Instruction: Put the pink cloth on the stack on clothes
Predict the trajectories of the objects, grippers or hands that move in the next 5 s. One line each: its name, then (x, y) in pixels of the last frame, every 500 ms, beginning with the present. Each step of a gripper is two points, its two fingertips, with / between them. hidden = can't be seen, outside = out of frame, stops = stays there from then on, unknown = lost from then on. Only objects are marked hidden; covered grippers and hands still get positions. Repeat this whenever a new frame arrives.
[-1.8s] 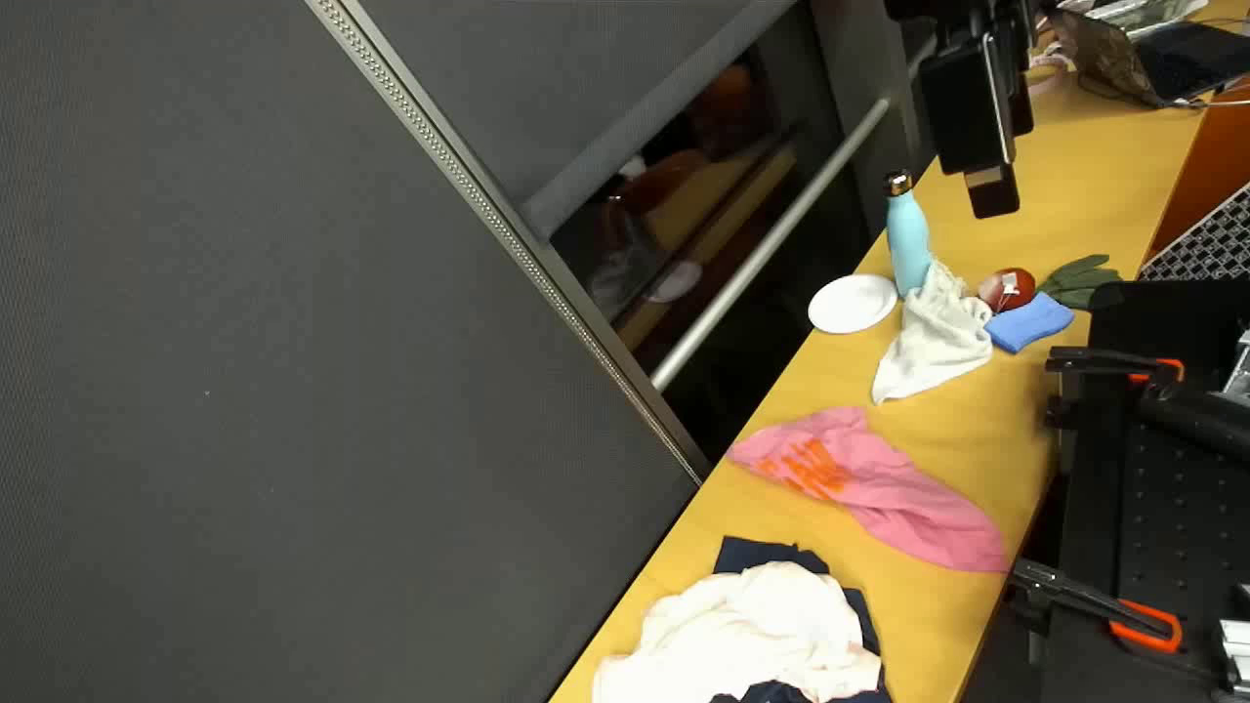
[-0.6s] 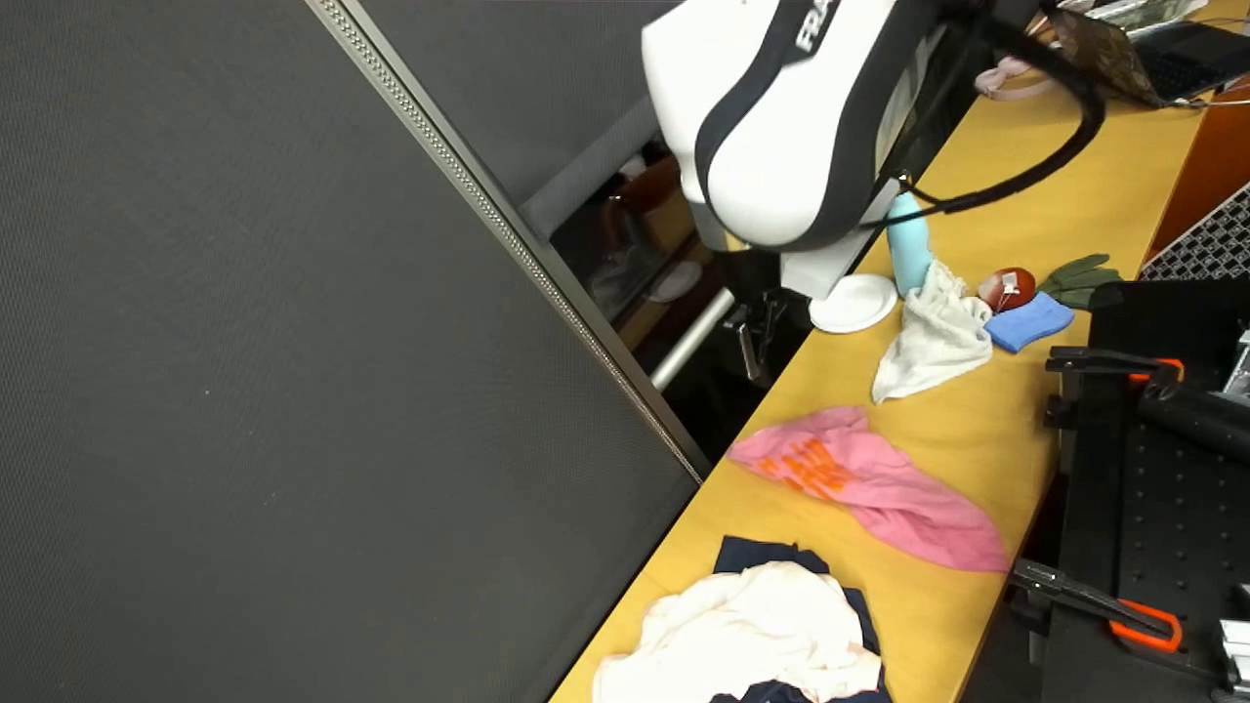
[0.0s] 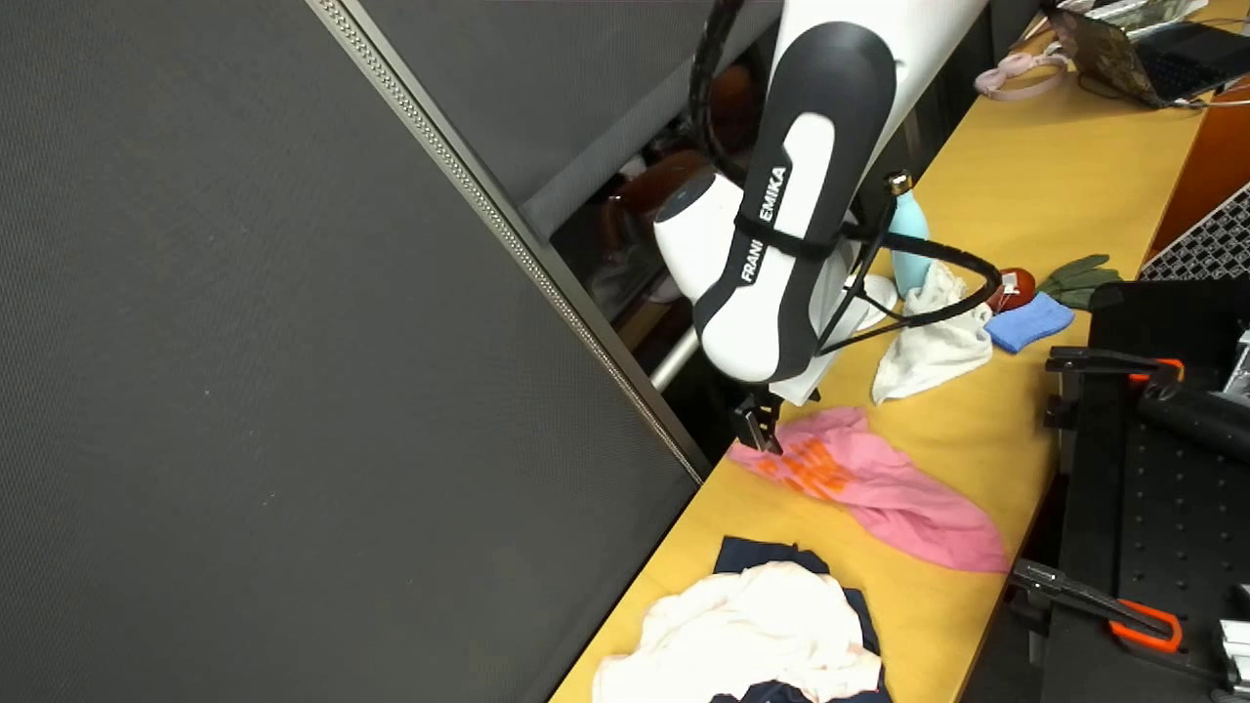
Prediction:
pink cloth with orange print: (873, 486) (873, 486) (873, 486) (873, 486) (873, 486) (872, 487) (854, 497) (814, 488) (782, 483) (750, 490) (771, 545)
gripper: (812, 398)/(778, 447) (827, 441)/(795, 491) (869, 453)/(840, 504) (904, 462)/(876, 514) (899, 477)/(878, 518) (882, 493)/(876, 505) (854, 494)/(854, 495) (805, 462)/(805, 464) (757, 427)/(756, 428) (714, 426)/(713, 428) (726, 444)/(725, 446)

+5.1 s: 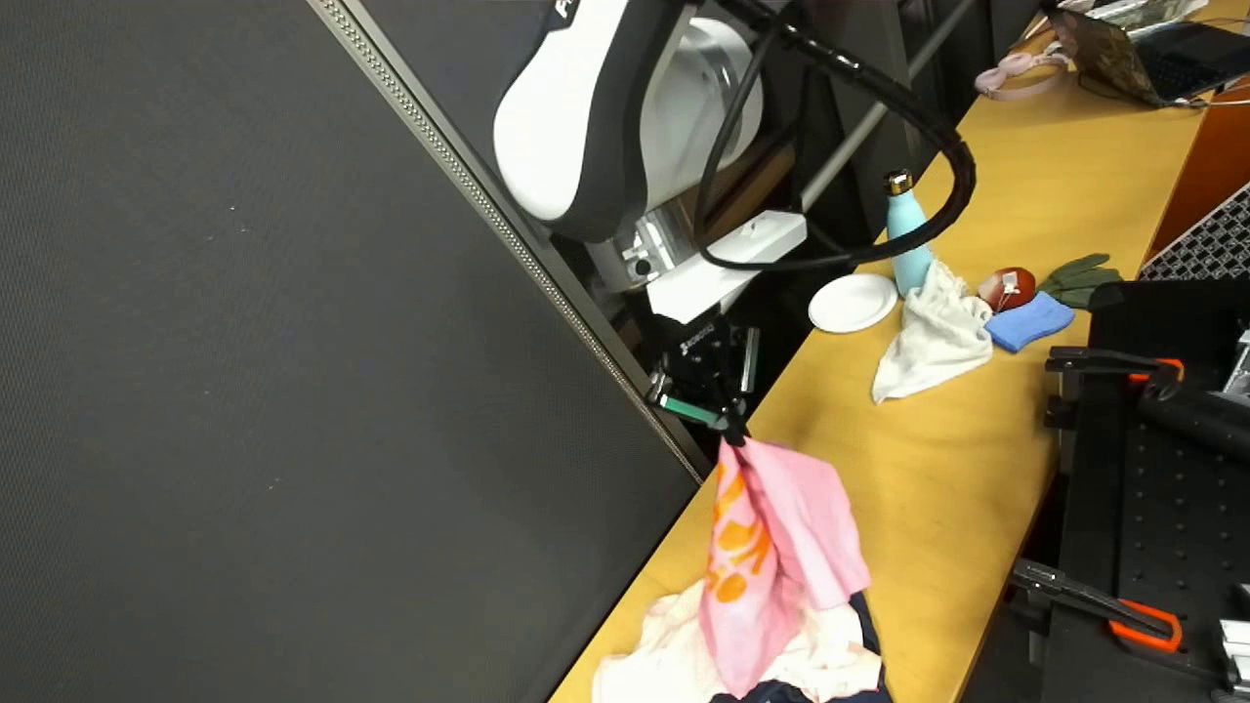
pink cloth with orange print: (775, 553) (865, 490) (890, 505) (881, 482) stops
gripper: (741, 437)/(740, 439) (839, 409)/(837, 410) (883, 435)/(881, 436) (876, 398)/(875, 399) (892, 411)/(891, 412) (875, 434)/(874, 435) (872, 462)/(871, 462) (884, 469)/(870, 478) (893, 444)/(852, 469) (876, 426)/(826, 455) (874, 427)/(823, 455)

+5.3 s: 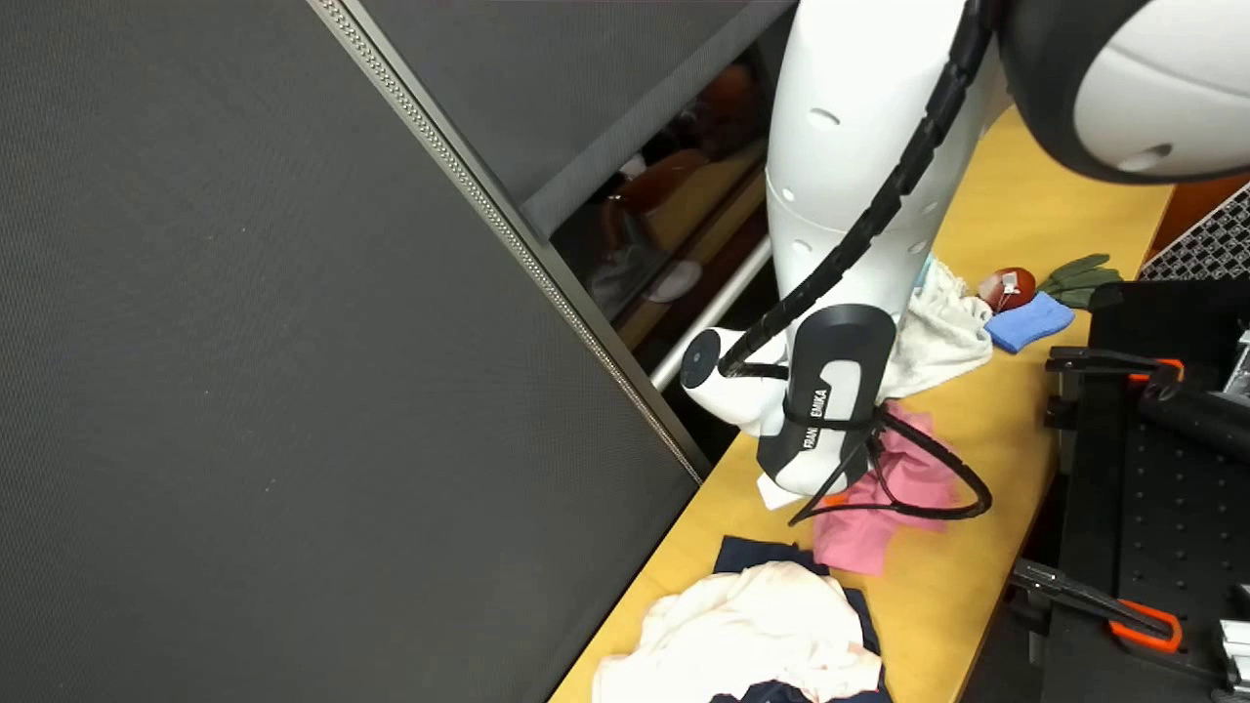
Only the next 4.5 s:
pink cloth with orange print: (883, 488) (891, 493) (899, 498) (875, 496) (828, 488) (707, 483) (660, 590) (707, 671) (728, 695) (707, 688)
gripper: (874, 443)/(821, 467) (891, 472)/(837, 492) (921, 487)/(870, 505) (908, 491)/(887, 498) (829, 478)/(829, 478) (710, 465)/(710, 465) (658, 569)/(658, 569) (703, 652)/(703, 652) (729, 665)/(716, 683) (731, 634)/(692, 689)

